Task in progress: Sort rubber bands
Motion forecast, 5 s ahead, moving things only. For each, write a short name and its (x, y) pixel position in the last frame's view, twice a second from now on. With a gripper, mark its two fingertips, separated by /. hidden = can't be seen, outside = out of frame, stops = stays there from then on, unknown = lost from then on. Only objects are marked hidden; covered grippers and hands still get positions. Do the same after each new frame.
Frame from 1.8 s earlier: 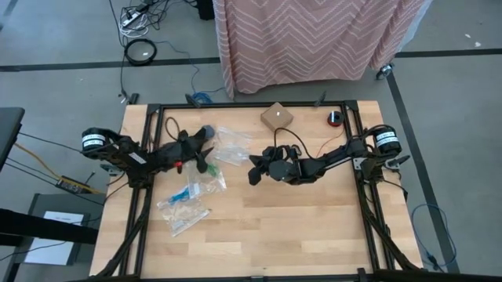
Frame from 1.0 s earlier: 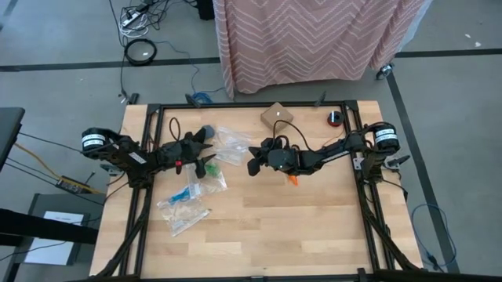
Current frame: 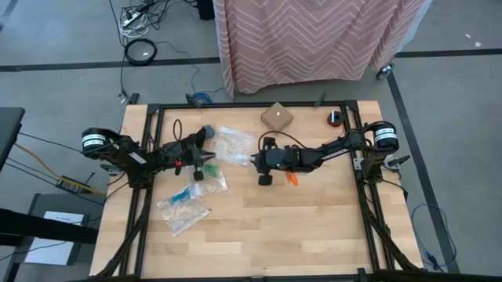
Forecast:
empty clear zip bag: (231, 146) (231, 146) (231, 146) (230, 149) (229, 152) (227, 156) stops
zip bag with green rubber bands: (206, 178) (204, 173) (203, 168) (201, 174) (198, 183) (196, 193) stops
robot's left gripper: (216, 154)/(216, 156) (211, 146)/(211, 152) (213, 139)/(213, 145) (211, 115)/(215, 120) (211, 121)/(214, 126) (210, 147)/(214, 152) (204, 137)/(205, 141) (212, 139)/(211, 144) (216, 142)/(214, 147) (234, 144)/(233, 151) (224, 143)/(222, 150)
robot's right gripper: (250, 160)/(251, 156) (253, 159)/(255, 149) (252, 158)/(255, 149) (251, 150)/(255, 141) (248, 152)/(252, 144) (248, 153)/(251, 145) (248, 166)/(248, 158) (251, 161)/(250, 154) (253, 161)/(251, 154) stops

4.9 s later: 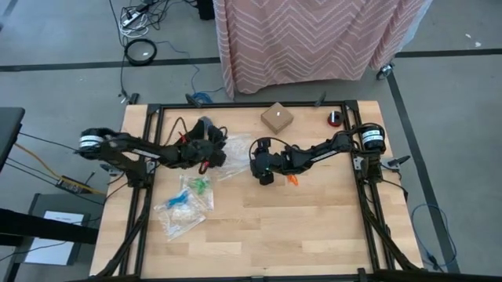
crinkled clear zip bag: (233, 153) (234, 152) (235, 152) (236, 152) (238, 150) (241, 149) (244, 148) (247, 147) (246, 148) (243, 149) (241, 150)
zip bag with green rubber bands: (196, 191) (197, 191) (198, 192) (199, 192) (204, 193) (209, 192) (214, 190) (218, 188) stops
robot's left gripper: (227, 136)/(226, 142) (219, 149)/(217, 156) (219, 160)/(215, 165) (225, 163)/(221, 168) (231, 163)/(226, 168) (233, 165)/(229, 170) (237, 160)/(234, 166) (238, 157)/(238, 158) (233, 149)/(233, 149) (223, 142)/(223, 142) (220, 141)/(220, 141)
robot's right gripper: (253, 162)/(253, 154) (255, 165)/(255, 158) (254, 166)/(254, 159) (253, 167)/(252, 160) (252, 168)/(252, 161) (252, 169)/(251, 161) (252, 162)/(253, 158) (252, 165)/(252, 162) (257, 156)/(257, 154) (262, 157)/(263, 151) (258, 159)/(260, 152)

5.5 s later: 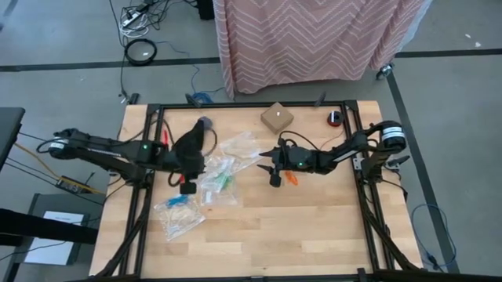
robot's left gripper: (206, 166)/(206, 172) (213, 183)/(213, 189) (215, 191)/(216, 196) (218, 192)/(219, 196) (219, 197)/(221, 201) (207, 195)/(207, 197) (210, 216)/(210, 216) (207, 199)/(207, 200) (213, 199)/(214, 205) (216, 192)/(218, 199) (217, 191)/(219, 197)
robot's right gripper: (257, 165)/(259, 156) (256, 166)/(258, 157) (255, 166)/(258, 157) (255, 169)/(257, 160) (255, 170)/(257, 160) (255, 171)/(257, 161) (255, 171)/(257, 162) (255, 171)/(257, 162) (255, 173)/(256, 164) stops

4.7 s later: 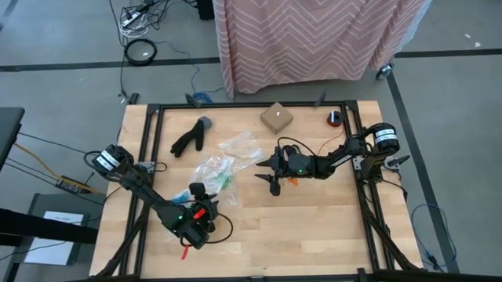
empty clear zip bag: (213, 173) (213, 173) (213, 172) (217, 170) (225, 169) (229, 169) (224, 173) (214, 181) (210, 188) (211, 194) (216, 198)
robot's left gripper: (217, 194)/(218, 200) (217, 190)/(219, 196) (217, 186)/(220, 192) (219, 184)/(219, 184) (218, 179)/(218, 179) (209, 176)/(209, 176) (198, 183)/(198, 183) (193, 189)/(193, 189) (188, 192)/(188, 192) (191, 202)/(191, 202) (197, 199)/(197, 199)
robot's right gripper: (255, 175)/(256, 166) (256, 176)/(257, 167) (256, 178)/(257, 169) (256, 179)/(257, 170) (253, 173)/(254, 163) (252, 170)/(253, 159) (247, 171)/(247, 160) (234, 173)/(235, 162) (235, 186)/(233, 175) (235, 186)/(233, 174) (237, 197)/(234, 185)

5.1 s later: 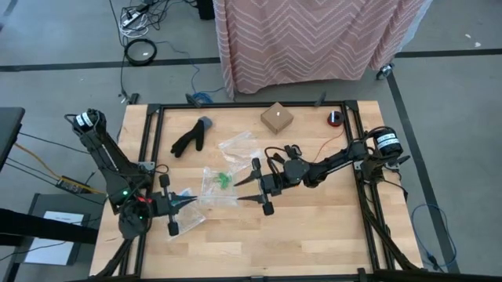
empty clear zip bag: (216, 198) (209, 186) (209, 188) (211, 188) (213, 186) (214, 186) (215, 185) (218, 183) (221, 182) (226, 182) (228, 182)
robot's left gripper: (197, 198)/(197, 198) (188, 186)/(188, 186) (185, 185)/(185, 185) (189, 189)/(189, 189) (193, 189)/(193, 189) (194, 191)/(194, 191) (195, 189)/(195, 189) (201, 185)/(201, 185) (208, 182)/(208, 182) (218, 179)/(218, 179) (230, 181)/(230, 181)
robot's right gripper: (237, 198)/(235, 186) (237, 198)/(235, 187) (236, 192)/(234, 180) (235, 191)/(234, 179) (235, 189)/(234, 177) (235, 185)/(234, 176) (234, 182)/(234, 182) stops

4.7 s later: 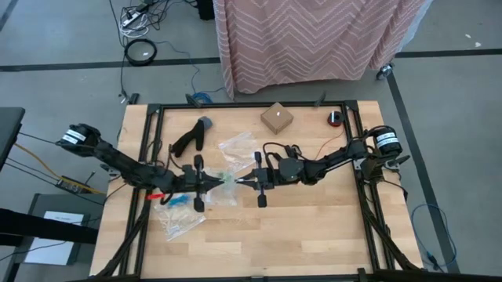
empty clear zip bag: (227, 182) (229, 182) (230, 181) (230, 180) (230, 179) (230, 177) (232, 173) (233, 171) stops
robot's left gripper: (225, 181)/(225, 181) (231, 177)/(231, 177) (239, 181)/(239, 181) (241, 183)/(241, 183) (231, 177)/(231, 177) (225, 176)/(225, 176) (219, 174)/(219, 174) stops
robot's right gripper: (235, 181)/(235, 181) (235, 181)/(235, 181) (231, 182)/(231, 182) (232, 182)/(232, 182) (233, 182)/(233, 181) (235, 179)/(235, 178) (236, 182)/(237, 176) (244, 182)/(245, 173) (281, 171)/(284, 161) (278, 163)/(282, 154) (275, 162)/(280, 154)

